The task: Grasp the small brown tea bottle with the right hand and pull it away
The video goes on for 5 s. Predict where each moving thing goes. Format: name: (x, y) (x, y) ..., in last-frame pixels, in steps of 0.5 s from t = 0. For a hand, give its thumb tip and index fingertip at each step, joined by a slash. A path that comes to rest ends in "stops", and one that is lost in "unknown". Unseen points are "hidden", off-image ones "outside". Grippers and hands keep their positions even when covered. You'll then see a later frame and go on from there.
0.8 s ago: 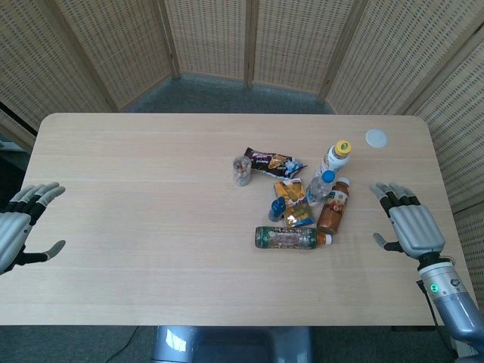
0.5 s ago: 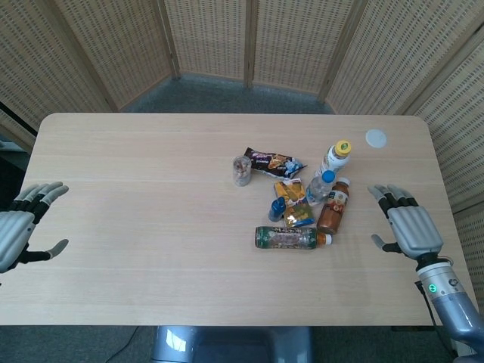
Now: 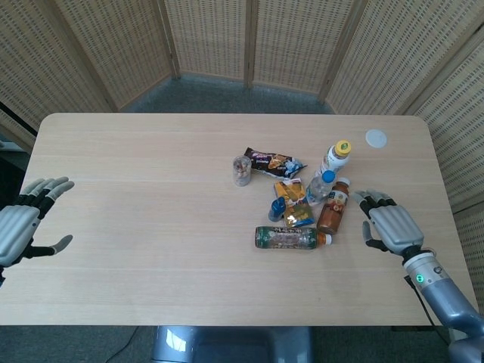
small brown tea bottle: (334, 206) (334, 206) (334, 206) (333, 206) (346, 213) (362, 221) (374, 230) (378, 240) (373, 239) (359, 221) (342, 200)
left robot hand: (72, 236)/(74, 184) (71, 235)/(73, 182) (72, 234)/(73, 181) (72, 234)/(73, 181) (76, 233)/(76, 180) (71, 234)/(72, 181) (70, 235)/(70, 181) (68, 235)/(67, 180) (67, 234)/(65, 179) (68, 234)/(65, 180) (63, 236)/(59, 182)
right robot hand: (365, 222)/(352, 194) (356, 218)/(338, 195) (350, 218)/(331, 198) (351, 221)/(333, 202) (376, 222)/(366, 201) (380, 240)/(361, 200) (386, 248)/(355, 206) (381, 255)/(359, 224) (372, 253)/(355, 226) (355, 236)/(343, 205) (337, 216)/(326, 180)

